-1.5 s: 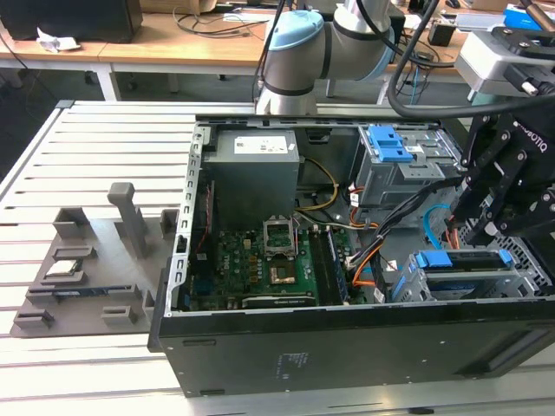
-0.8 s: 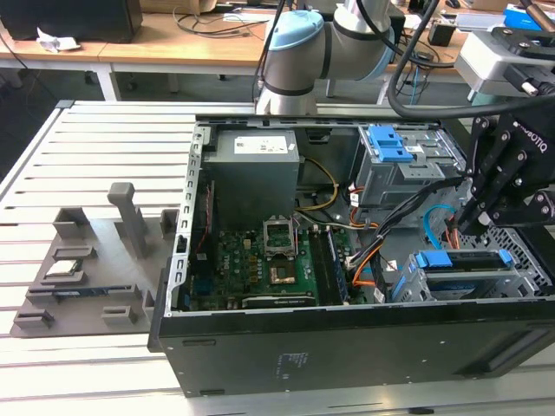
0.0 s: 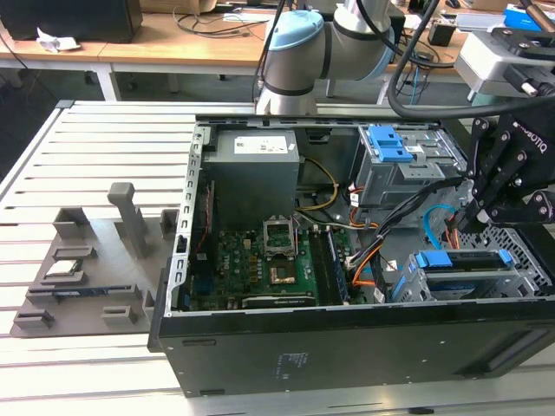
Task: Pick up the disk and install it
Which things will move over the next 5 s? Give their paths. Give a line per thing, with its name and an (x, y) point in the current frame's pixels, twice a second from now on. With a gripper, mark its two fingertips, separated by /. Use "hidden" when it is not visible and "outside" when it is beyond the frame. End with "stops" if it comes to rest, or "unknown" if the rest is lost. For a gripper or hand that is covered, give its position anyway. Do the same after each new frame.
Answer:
gripper: (473, 225)/(473, 225) (473, 225)/(473, 225) (473, 225)/(473, 225) (477, 223)/(477, 223) (487, 221)/(487, 221) (492, 221)/(492, 221) (492, 221)/(492, 221) (492, 219)/(492, 220) (488, 209)/(489, 209) (486, 198)/(486, 198) (485, 196)/(486, 197)

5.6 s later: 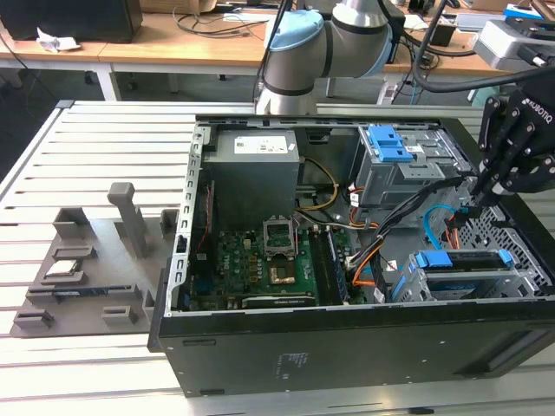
gripper: (484, 194)/(487, 199) (481, 190)/(489, 203) (477, 183)/(485, 195) (472, 179)/(480, 190) (476, 187)/(484, 199) (473, 198)/(481, 210) (470, 204)/(478, 216) (470, 204)/(478, 216) (473, 208)/(475, 212) (474, 210)/(477, 214) (482, 223)/(484, 227)

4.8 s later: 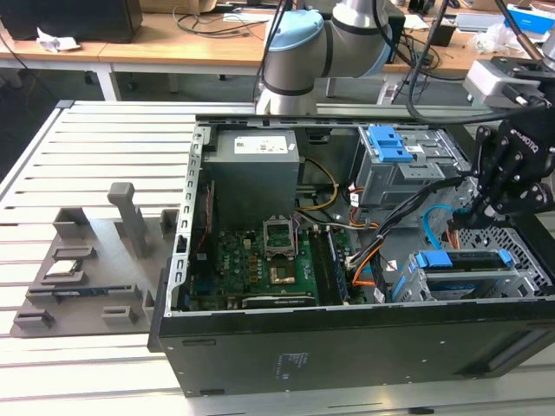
black power connector with colored wires: (455, 232) (463, 236) (468, 239) (469, 241) (469, 242) stops
gripper: (478, 217)/(481, 222) (487, 233)/(490, 237) (487, 240)/(490, 244) (486, 243)/(489, 248) (486, 245)/(489, 250) (485, 247)/(488, 251) (483, 247)/(486, 253) (489, 237)/(496, 247) (503, 226)/(503, 226) (508, 220)/(508, 221) (508, 219)/(509, 221)

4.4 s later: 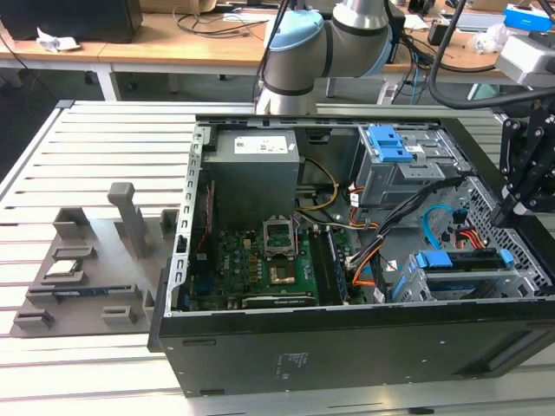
blue SATA cable: (439, 219) (439, 219) (439, 219) (439, 219) (439, 220) (439, 221) (440, 222) (440, 222) (441, 224) (444, 229) (445, 230)
gripper: (508, 220)/(508, 221) (508, 220)/(508, 220) (501, 209)/(517, 230) (481, 202)/(495, 222) (459, 205)/(472, 225) (458, 206)/(472, 225) (462, 212)/(467, 219) (463, 214)/(466, 218) (467, 224)/(470, 227) (467, 235)/(469, 239) (467, 241)/(470, 245)

